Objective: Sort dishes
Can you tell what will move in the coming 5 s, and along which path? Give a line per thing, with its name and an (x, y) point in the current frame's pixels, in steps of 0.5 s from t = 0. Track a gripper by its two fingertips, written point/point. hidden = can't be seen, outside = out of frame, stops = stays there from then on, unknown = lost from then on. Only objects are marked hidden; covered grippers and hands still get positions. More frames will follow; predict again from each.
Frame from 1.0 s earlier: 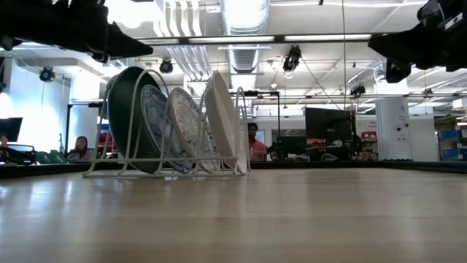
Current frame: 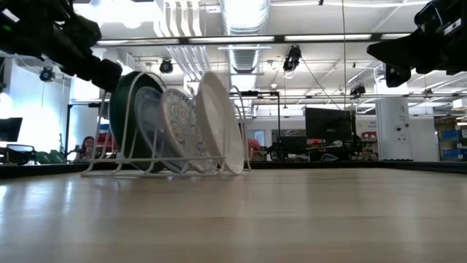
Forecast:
white wire dish rack: (168, 131) (168, 131) (168, 131) (170, 131) (180, 130) (188, 130) stops
dark green plate: (141, 122) (142, 122) (140, 122) (142, 122) (150, 121) (157, 120) stops
blue patterned plate: (163, 130) (163, 130) (163, 130) (165, 130) (177, 129) (186, 129) stops
multicolored floral plate: (190, 131) (189, 131) (189, 131) (192, 131) (205, 131) (216, 131) stops
large cream plate: (220, 123) (219, 123) (219, 123) (222, 123) (237, 123) (248, 123) stops
robot's left gripper: (98, 75)/(98, 75) (127, 54)/(127, 54) (106, 76)/(106, 76) (116, 95)/(116, 95) (130, 103)/(130, 103) (142, 110)/(142, 110) (136, 82)/(136, 82) (100, 62)/(100, 62) (74, 72)/(74, 72) (68, 85)/(68, 85) (72, 82)/(72, 82)
robot's right gripper: (368, 51)/(368, 51) (366, 59)/(366, 59) (366, 60)/(366, 60) (366, 60)/(366, 60) (366, 60)/(366, 60) (366, 60)/(366, 60) (366, 62)/(366, 62) stops

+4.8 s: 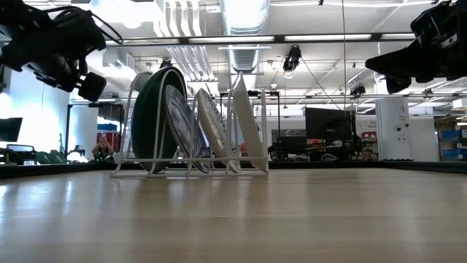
robot's left gripper: (70, 85)/(70, 85) (79, 76)/(79, 76) (98, 75)/(98, 75) (59, 87)/(59, 87) (27, 94)/(27, 94) stops

